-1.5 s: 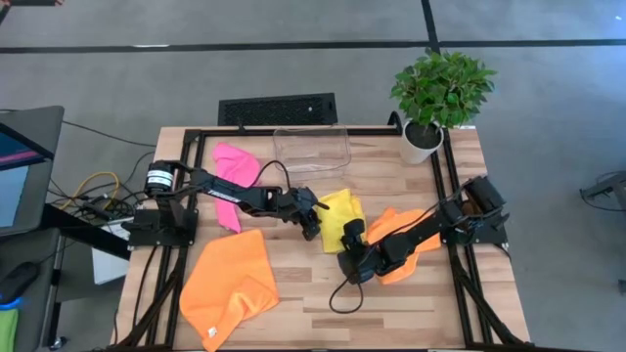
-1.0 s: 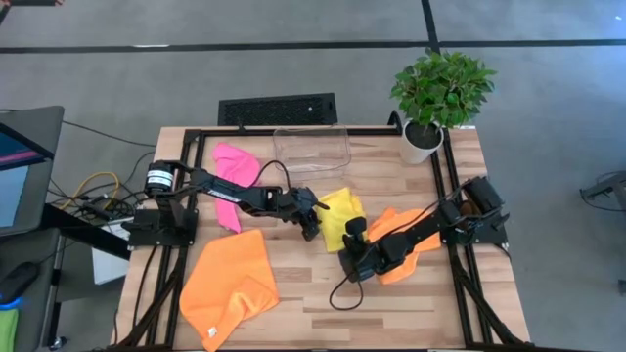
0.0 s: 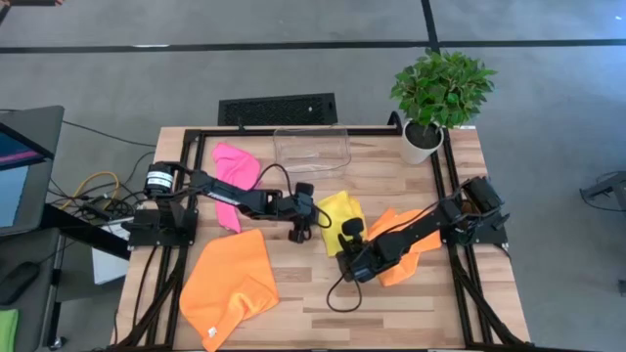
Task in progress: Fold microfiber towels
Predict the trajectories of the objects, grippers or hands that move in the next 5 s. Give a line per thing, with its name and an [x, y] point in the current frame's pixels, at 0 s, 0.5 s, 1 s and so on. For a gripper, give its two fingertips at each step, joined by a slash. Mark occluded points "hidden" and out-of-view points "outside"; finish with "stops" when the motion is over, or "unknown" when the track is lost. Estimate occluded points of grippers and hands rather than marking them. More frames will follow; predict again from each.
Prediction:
yellow microfiber towel: [342, 222] [342, 223] [342, 223] [342, 224] [341, 224] [337, 222] [327, 210] [319, 184] [312, 158] [306, 143] [308, 143]
robot's left gripper: [319, 210]/[317, 220] [320, 213]/[317, 222] [320, 210]/[317, 219] [320, 207]/[318, 216] [319, 213]/[319, 214] [311, 211]/[311, 211] [304, 204]/[304, 204] [299, 184]/[299, 184] [290, 160]/[290, 160] [280, 140]/[280, 140] [282, 140]/[282, 140]
robot's right gripper: [346, 245]/[346, 245] [344, 246]/[344, 246] [344, 248]/[344, 247] [344, 248]/[344, 247] [344, 248]/[344, 247] [342, 244]/[342, 243] [341, 219]/[341, 218] [336, 189]/[336, 188] [332, 148]/[333, 147] [326, 136]/[326, 135] [327, 134]/[327, 133]

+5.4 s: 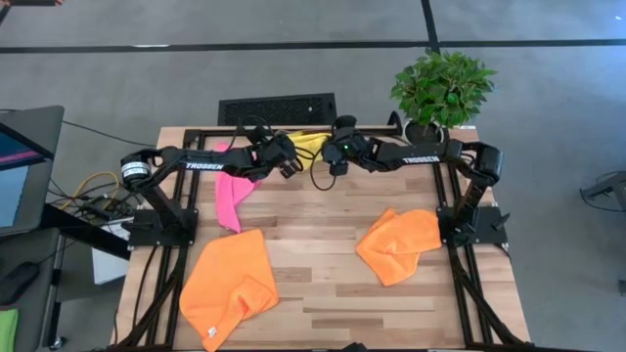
robot's left gripper: [281, 143]/[281, 143] [283, 145]/[283, 146] [283, 146]/[283, 146] [284, 147]/[284, 147] [287, 151]/[287, 151] [287, 150]/[287, 151] [285, 148]/[289, 153] [286, 147]/[292, 155] [295, 148]/[299, 157] [303, 155]/[305, 165] [307, 152]/[310, 162]
robot's right gripper: [328, 139]/[328, 138] [328, 140]/[328, 138] [326, 145]/[326, 138] [325, 155]/[324, 146] [327, 152]/[327, 152] [331, 152]/[331, 150] [331, 155]/[330, 146] [331, 155]/[330, 141] [330, 155]/[331, 141] [331, 152]/[332, 138] [331, 148]/[334, 133]

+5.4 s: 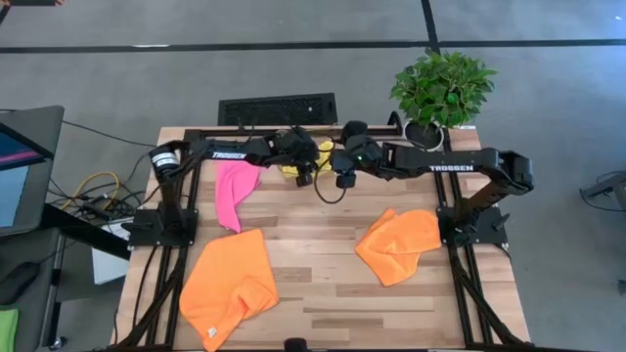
orange microfiber towel: [398, 244] [398, 244] [398, 244] [398, 244] [398, 244] [398, 244] [397, 244] [381, 242] [359, 240] [351, 240] [350, 240]
robot's left gripper: [314, 155]/[316, 165] [319, 155]/[320, 164] [314, 168]/[314, 178] [331, 213]/[328, 224] [360, 233]/[358, 243] [361, 241]/[360, 252] [357, 246]/[357, 251] [338, 236]/[338, 236] [318, 229]/[318, 229] [312, 231]/[312, 231] [312, 231]/[312, 231]
robot's right gripper: [330, 156]/[333, 141] [331, 157]/[333, 141] [351, 168]/[354, 151] [374, 217]/[376, 200] [382, 238]/[383, 220] [384, 245]/[385, 226] [385, 244]/[385, 226] [386, 244]/[386, 225] [378, 237]/[379, 220] [382, 215]/[392, 204] [394, 213]/[405, 204]

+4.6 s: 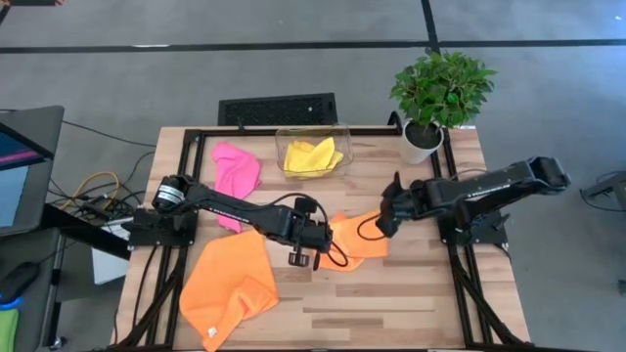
orange microfiber towel: [350, 240] [350, 240] [350, 240] [349, 240] [346, 239] [343, 238] [340, 238] [340, 238] [340, 238] [340, 235] [339, 229]
robot's left gripper: [312, 231]/[312, 231] [312, 231]/[312, 231] [312, 231]/[312, 231] [312, 231]/[312, 232] [311, 232]/[311, 232] [305, 230]/[305, 230] [299, 227]/[299, 227] stops
robot's right gripper: [385, 214]/[395, 204] [393, 215]/[403, 207] [394, 217]/[404, 209] [394, 217]/[400, 212] [392, 215]/[394, 213] [391, 212]/[391, 212] [384, 210]/[385, 209] [383, 219]/[388, 213] [383, 218]/[391, 210] [384, 212]/[385, 211] [380, 197]/[380, 197]

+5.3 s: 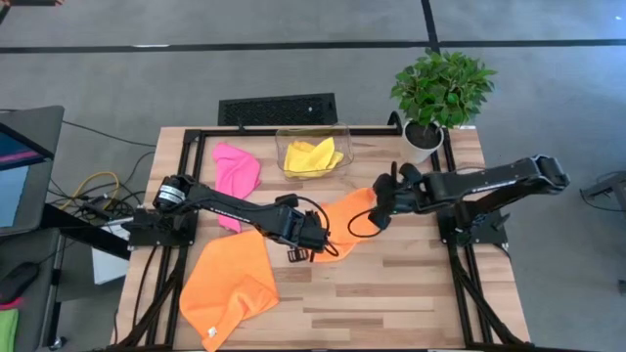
orange microfiber towel: [339, 225] [340, 225] [340, 227] [341, 233] [343, 236] stops
robot's left gripper: [298, 226]/[298, 226] [305, 228]/[305, 231] [316, 223]/[318, 232] [329, 227]/[329, 236] [334, 219]/[333, 225] [331, 211]/[331, 216] [306, 211]/[306, 215] [301, 224]/[302, 228] [303, 225]/[302, 230] [308, 247]/[306, 253] [315, 256]/[313, 261]
robot's right gripper: [377, 191]/[377, 191] [374, 191]/[374, 191] [374, 192]/[375, 192] [390, 218]/[389, 218] [396, 234]/[396, 234] [396, 236]/[396, 236] [394, 233]/[394, 233] stops

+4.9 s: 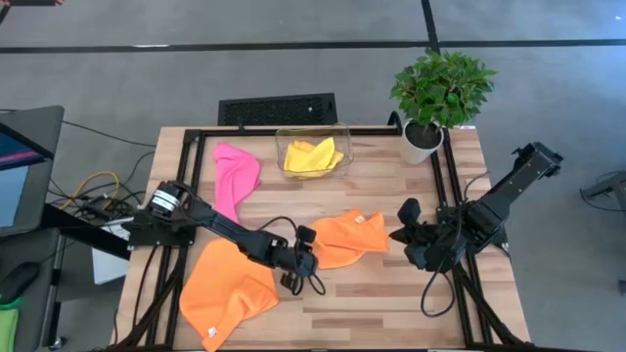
orange microfiber towel: [344, 238] [344, 238] [344, 238] [344, 240] [344, 242] [335, 245] [325, 242] [320, 243] [316, 250] stops
robot's left gripper: [315, 256]/[313, 261] [317, 257]/[315, 262] [317, 257]/[317, 257] [315, 243]/[315, 243] [299, 257]/[299, 257] [281, 274]/[281, 274] [273, 280]/[273, 280] [270, 280]/[270, 280] [270, 280]/[270, 280] [272, 275]/[272, 275] [272, 274]/[272, 274]
robot's right gripper: [391, 235]/[391, 235] [391, 236]/[391, 235] [390, 236]/[390, 236] [386, 215]/[386, 215] [390, 201]/[390, 201] [388, 191]/[388, 191] [388, 174]/[388, 173] [382, 175]/[382, 174] [377, 178]/[381, 170] [361, 242]/[362, 229] [352, 264]/[353, 253]

